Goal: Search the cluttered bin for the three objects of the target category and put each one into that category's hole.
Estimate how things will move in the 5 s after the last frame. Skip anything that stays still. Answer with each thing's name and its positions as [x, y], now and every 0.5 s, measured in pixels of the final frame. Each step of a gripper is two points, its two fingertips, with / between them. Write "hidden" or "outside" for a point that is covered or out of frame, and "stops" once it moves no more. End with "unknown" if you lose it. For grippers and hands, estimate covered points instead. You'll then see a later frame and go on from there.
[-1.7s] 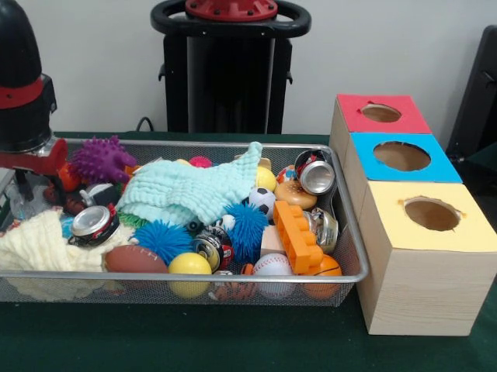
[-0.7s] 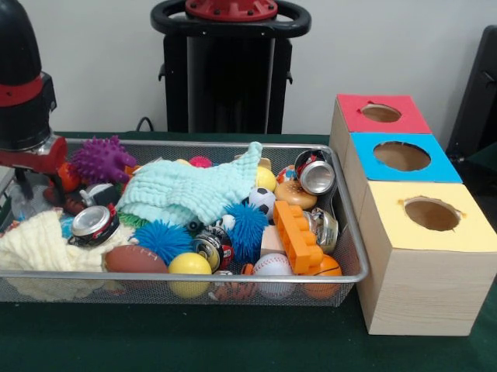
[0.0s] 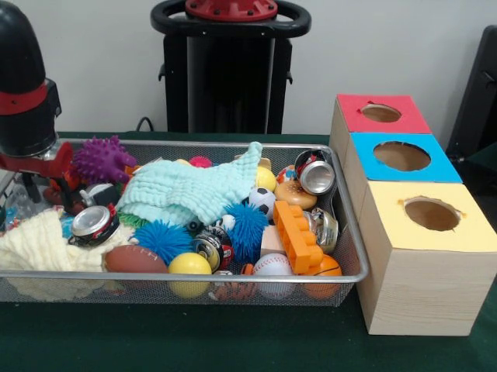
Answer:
gripper: [63, 206]/[38, 203] [67, 209]/[43, 206] [69, 210]/[46, 207] [64, 200]/[39, 197] [69, 199]/[44, 196] [69, 198]/[45, 196] [70, 199]/[45, 196] [70, 199]/[46, 196] [71, 199]/[47, 196] [73, 199]/[48, 197] [70, 198]/[44, 195]

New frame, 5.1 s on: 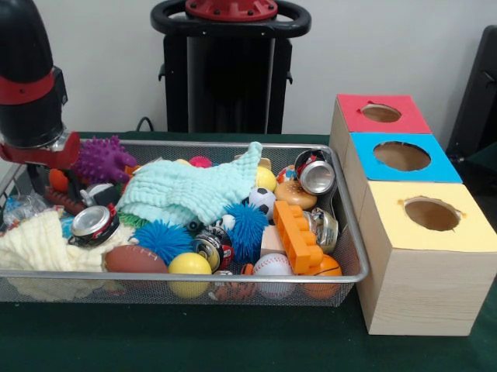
crushed clear plastic bottle: [25, 212] [25, 212] [25, 212] [25, 212] [23, 214] [20, 221] [20, 229] [21, 225] [24, 214] [27, 207] [27, 208]
blue globe ball: [67, 232] [67, 232] [67, 232] [67, 232] [65, 234] [63, 237] [64, 237] [64, 233] [63, 226] stops
gripper: [70, 198]/[44, 195] [62, 193]/[34, 190] [59, 196]/[32, 193] [49, 207]/[21, 203] [46, 225]/[19, 221] [30, 242]/[3, 237] [28, 255]/outside [31, 256]/[4, 251] [34, 231]/[7, 226] [35, 205]/[9, 200] [45, 201]/[20, 196]

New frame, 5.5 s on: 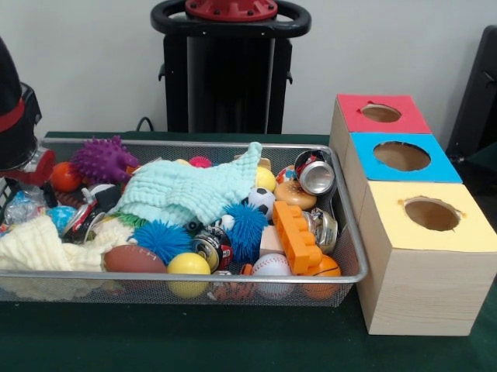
crushed clear plastic bottle: [26, 208] [26, 209] [24, 209] [18, 212] [17, 213] [23, 211] [44, 195] [54, 169] [82, 150] [149, 143] [237, 135]
crushed black and red can: [82, 225] [82, 225] [82, 225] [78, 227] [77, 235] [80, 233] [94, 223] [83, 229] [77, 241] stops
blue globe ball: [61, 224] [61, 224] [61, 224] [58, 223] [59, 224] [63, 222] [78, 212] [62, 216] [43, 203] stops
gripper: [46, 205]/[21, 200] [46, 205]/[22, 201] [33, 206]/[21, 204] [30, 207]/[21, 206] [32, 208]/[23, 207] [42, 200]/[41, 200] [53, 173]/[52, 172] [55, 147]/[54, 147] [90, 130]/[89, 130] [165, 124]/[164, 124] [240, 116]/[239, 116]

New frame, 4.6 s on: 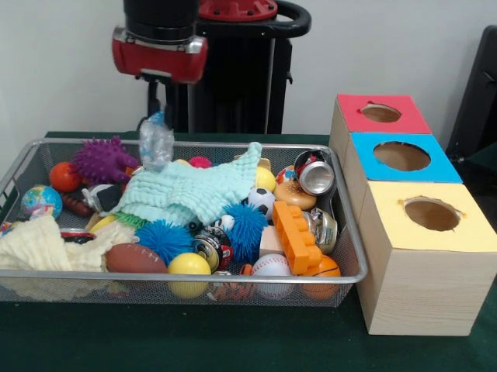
crushed clear plastic bottle: [156, 142] [246, 134] [340, 114] [369, 113] [373, 122] [374, 122] [376, 122] [384, 130] [398, 141] [409, 147] [411, 147]
gripper: [154, 125]/[153, 125] [231, 117]/[230, 117] [332, 97]/[331, 97] [368, 89]/[368, 89] [371, 103]/[370, 103] [371, 106]/[370, 106] [376, 107]/[375, 107] [383, 112]/[383, 112] [400, 127]/[399, 127] [415, 133]/[414, 133] [417, 133]/[416, 133]

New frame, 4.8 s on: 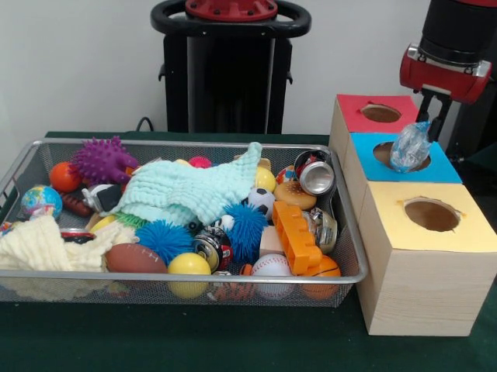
crushed clear plastic bottle: [411, 147] [410, 147] [410, 146] [409, 146] [408, 146] [403, 145] [400, 145] hidden hidden hidden hidden
gripper: [417, 133]/[416, 133] [416, 132]/[415, 132] [412, 132]/[411, 132] [410, 132]/[409, 132] [409, 132]/[408, 132] [402, 132]/[402, 131] [400, 132]/[399, 131] [400, 133]/[374, 123] [400, 129]/[375, 119] [379, 133]/[353, 123] [324, 143]/[298, 130]

